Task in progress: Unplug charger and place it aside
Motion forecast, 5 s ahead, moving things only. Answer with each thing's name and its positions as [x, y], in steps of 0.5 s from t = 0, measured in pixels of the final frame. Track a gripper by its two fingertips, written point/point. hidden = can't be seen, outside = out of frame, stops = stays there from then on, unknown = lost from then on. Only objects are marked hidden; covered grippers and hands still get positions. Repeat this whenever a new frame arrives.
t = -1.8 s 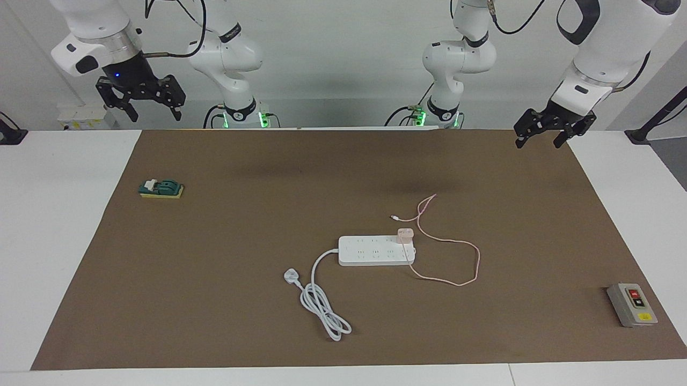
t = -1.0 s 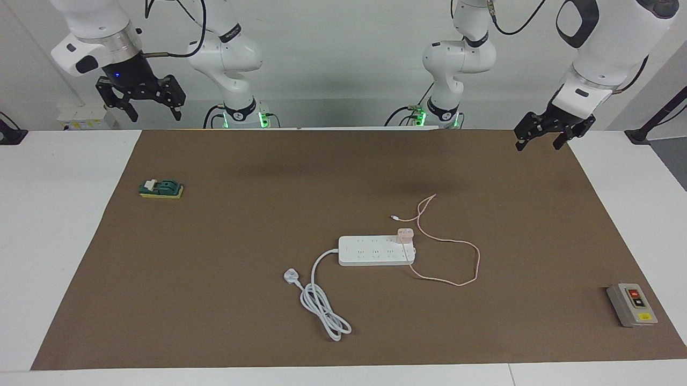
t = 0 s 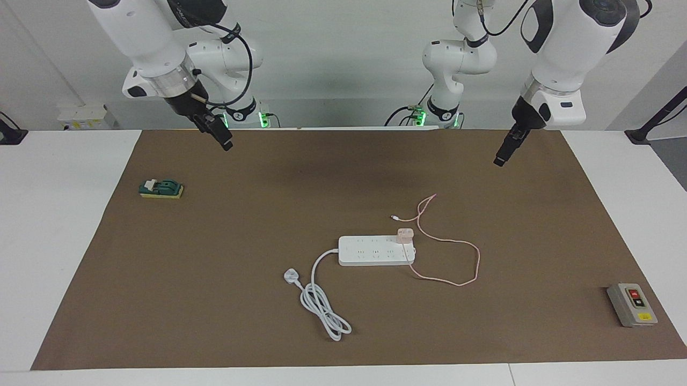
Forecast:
robot's left gripper: [500, 163]/[513, 142] [484, 179]/[478, 152] [441, 214]/[436, 187] [425, 221]/[422, 195] [421, 239]/[418, 212] [419, 246]/[415, 219] [409, 249]/[406, 222] stops
robot's right gripper: [209, 132]/[231, 149] [271, 163]/[282, 188] [309, 193]/[311, 220] [334, 212]/[335, 239] [336, 225]/[337, 252] [340, 230]/[342, 257] [347, 230]/[350, 256] [350, 229]/[354, 255] [344, 233]/[350, 258] [346, 236]/[352, 262] [345, 239]/[352, 264]

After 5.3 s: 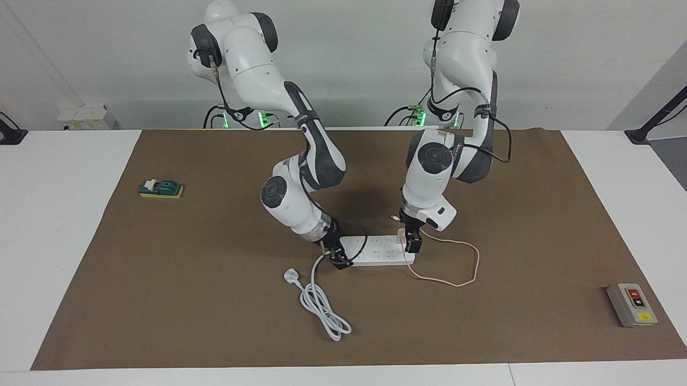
pink charger with cable: [405, 235] [405, 235] [405, 235] [405, 235] [405, 235] [405, 235] [405, 234] [406, 227] [414, 222] [431, 216] [453, 212]
robot's left gripper: [409, 250]/[404, 223] [409, 250]/[404, 224] [409, 251]/[404, 225] [407, 244]/[405, 234] [406, 243]/[405, 234] [406, 243]/[405, 234] [406, 242]/[405, 233] [406, 234]/[405, 225] [413, 226]/[414, 217] [427, 220]/[433, 213] [450, 214]/[459, 209]

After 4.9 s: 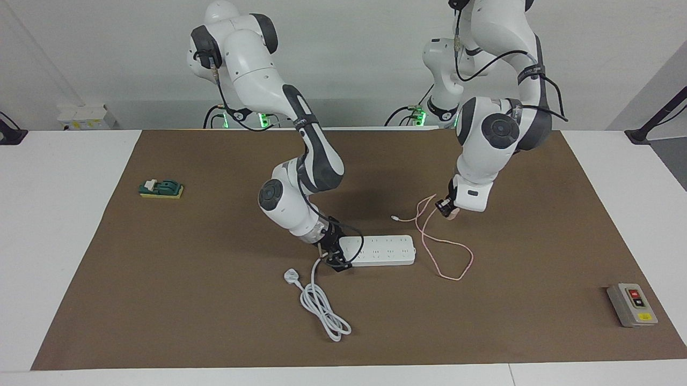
pink charger with cable: [451, 212] [469, 209] [472, 197] [476, 188] [474, 186] [472, 186] [483, 189] stops
robot's left gripper: [447, 214]/[455, 210] [466, 211]/[475, 209] [467, 196]/[476, 196] [472, 186]/[481, 187] [468, 186]/[477, 187] [465, 186]/[475, 187] [484, 181]/[508, 183] [510, 167]/[535, 169] [529, 153]/[555, 150] [544, 129]/[575, 122] [540, 125]/[572, 120]
robot's right gripper: [345, 240]/[350, 266] [345, 240]/[349, 266] [346, 239]/[349, 265] [344, 238]/[347, 264] [333, 231]/[335, 258] [306, 225]/[314, 250] [249, 215]/[271, 230] [207, 212]/[240, 216] [162, 182]/[201, 179] [140, 150]/[180, 145] [125, 134]/[167, 130]

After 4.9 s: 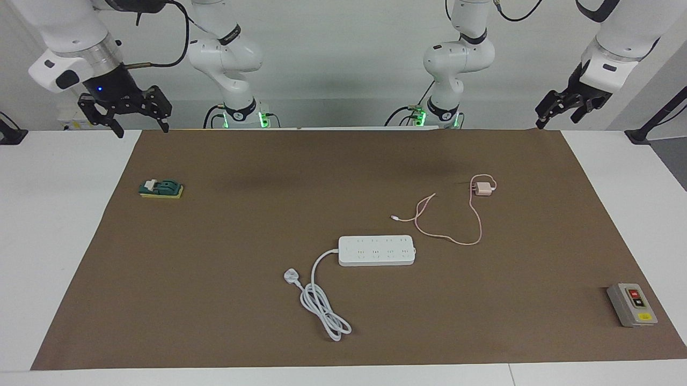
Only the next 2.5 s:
robot's left gripper: [541, 125]/[573, 120] [531, 128]/[565, 124] [526, 128]/[559, 126] [518, 129]/[552, 128] [514, 132]/[549, 130] [512, 135]/[546, 133]

